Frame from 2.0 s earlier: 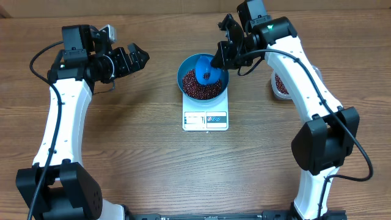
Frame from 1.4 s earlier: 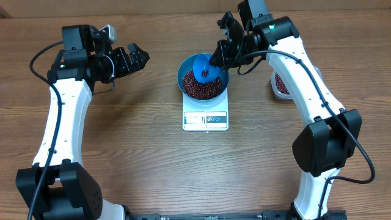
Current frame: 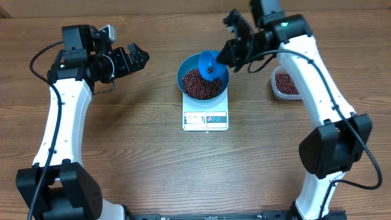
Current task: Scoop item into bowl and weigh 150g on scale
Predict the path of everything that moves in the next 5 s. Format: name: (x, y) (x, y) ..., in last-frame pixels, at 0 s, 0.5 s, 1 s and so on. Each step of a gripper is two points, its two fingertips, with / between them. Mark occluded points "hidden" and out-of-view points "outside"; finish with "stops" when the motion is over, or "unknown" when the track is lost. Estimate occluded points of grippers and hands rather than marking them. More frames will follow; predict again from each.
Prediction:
blue plastic scoop: (213, 65) (268, 60) (307, 79) (308, 77) (308, 77) (307, 79) (306, 82) (306, 83) (307, 83) (309, 82) (309, 80)
robot's right gripper: (220, 59)/(220, 59) (278, 56)/(278, 56) (310, 71)/(310, 71) (304, 68)/(304, 68) (300, 68)/(300, 68) (306, 66)/(306, 66) (300, 75)/(300, 75) (297, 76)/(297, 76) (298, 76)/(308, 76) (307, 74)/(326, 75) (301, 53)/(333, 56)

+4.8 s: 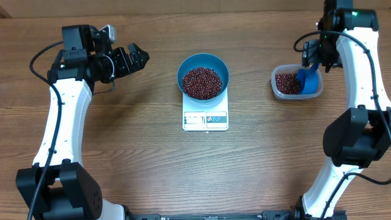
robot's left gripper: (125, 67)/(148, 56) (125, 67)/(148, 56) (125, 67)/(148, 56) (125, 67)/(148, 56) (125, 67)/(148, 56) (157, 97)/(182, 92) (177, 112)/(206, 115) (179, 116)/(208, 119) (190, 118)/(194, 119) (186, 125)/(201, 127) (179, 125)/(207, 130)
robot's right gripper: (307, 62)/(333, 64) (300, 45)/(332, 48) stops

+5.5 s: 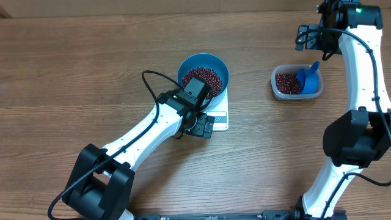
robot's right gripper: (300, 45)/(332, 48) (300, 45)/(332, 48) (300, 45)/(332, 48) (300, 45)/(332, 48) (300, 45)/(332, 48) (300, 45)/(332, 48) (300, 45)/(332, 48) (306, 57)/(318, 59) (303, 71)/(315, 73) (312, 72)/(312, 72) (308, 66)/(308, 66)

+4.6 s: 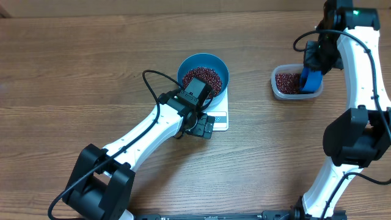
blue plastic scoop: (312, 79) (307, 74) (305, 71) (283, 69) (242, 49) (222, 58) (211, 66) (209, 69) (206, 68) stops
robot's left gripper: (179, 124)/(207, 130) (179, 124)/(207, 130) (179, 124)/(207, 130) (179, 124)/(207, 130) (178, 119)/(207, 126) (173, 103)/(203, 108) (175, 115)/(204, 121) (177, 118)/(205, 125) (177, 122)/(205, 129) stops
robot's right gripper: (313, 69)/(314, 69) (305, 65)/(305, 65) (302, 61)/(302, 61) (280, 59)/(280, 59) (250, 41)/(250, 41) (223, 46)/(223, 46) (215, 58)/(215, 58) (211, 60)/(211, 60) (210, 64)/(210, 64) (208, 72)/(208, 72) (214, 74)/(214, 74)

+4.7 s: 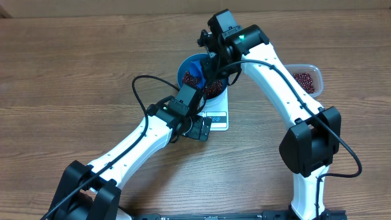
blue plastic scoop: (200, 71) (208, 69) (215, 66) (219, 58) (221, 55) (220, 56) (218, 59) (217, 59) (216, 48) (214, 49) (213, 50)
robot's right gripper: (207, 76)/(207, 76) (221, 66)/(221, 66) (229, 67)/(229, 67) (235, 59)/(235, 59) (237, 58)/(237, 58) (238, 61)/(238, 61) (228, 67)/(228, 67) (226, 64)/(226, 64) (224, 61)/(224, 61) stops

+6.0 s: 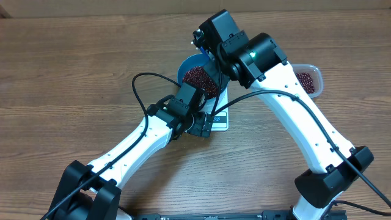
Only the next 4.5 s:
blue plastic scoop: (211, 53) (253, 46) (289, 47) (302, 66) (299, 82) (303, 84) stops
robot's right gripper: (221, 63)/(221, 63) (257, 47)/(257, 47) (295, 50)/(295, 50) (303, 68)/(303, 68) (299, 77)/(301, 78) (292, 75)/(310, 80) (293, 64)/(324, 71) (282, 55)/(310, 63) stops

